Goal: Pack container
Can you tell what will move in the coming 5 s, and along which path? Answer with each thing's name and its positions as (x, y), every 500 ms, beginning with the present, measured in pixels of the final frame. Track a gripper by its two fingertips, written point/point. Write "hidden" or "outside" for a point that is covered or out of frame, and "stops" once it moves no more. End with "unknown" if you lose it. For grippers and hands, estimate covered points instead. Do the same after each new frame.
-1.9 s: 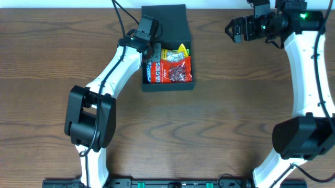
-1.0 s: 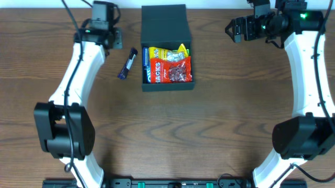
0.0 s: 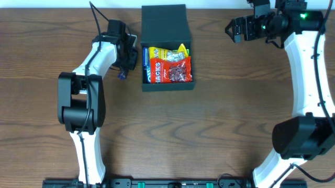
dark blue snack bar: (127, 64) (137, 60) (147, 57) (155, 55) (152, 61) (150, 64) stops
left gripper: (130, 65)/(124, 62) (141, 62)/(134, 59) (151, 59)/(144, 56) (160, 55)/(151, 53) (160, 49)/(149, 47) (144, 33)/(133, 31) (131, 28)/(128, 30) (138, 32)/(136, 35) (142, 33)/(141, 36) (142, 24)/(141, 27) (139, 13)/(139, 17)
right gripper: (226, 30)/(234, 41) (226, 30)/(234, 41) (226, 29)/(234, 41) (227, 29)/(235, 40) (232, 27)/(237, 34) (228, 20)/(230, 25) (203, 27)/(204, 30) (193, 34)/(195, 37) (191, 33)/(192, 37) (193, 20)/(193, 24) (196, 19)/(196, 24)

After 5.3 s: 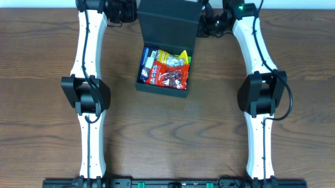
dark green box with hinged lid: (167, 46) (166, 60) (164, 70) stops
left gripper: (138, 13)/(138, 16) (131, 21)/(130, 24) (124, 28)/(122, 31) (115, 32)/(114, 36) (106, 71)/(105, 74) (113, 134)/(105, 139) (122, 155)/(104, 165) (122, 155)/(103, 165) (118, 143)/(95, 153) (114, 128)/(85, 137) (109, 113)/(75, 122)
right gripper: (198, 29)/(198, 34) (199, 32)/(200, 36) (203, 34)/(205, 37) (221, 43)/(223, 47) (232, 87)/(235, 91) (226, 136)/(236, 135) (215, 160)/(238, 148) (214, 158)/(238, 150) stops

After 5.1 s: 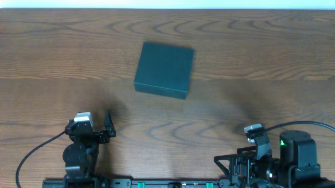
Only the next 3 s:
right gripper: (214, 158)/(238, 150) (217, 161)/(242, 154) (221, 164)/(247, 158) (219, 152)/(246, 148) (217, 139)/(245, 137) (216, 131)/(245, 131) (216, 131)/(245, 131)

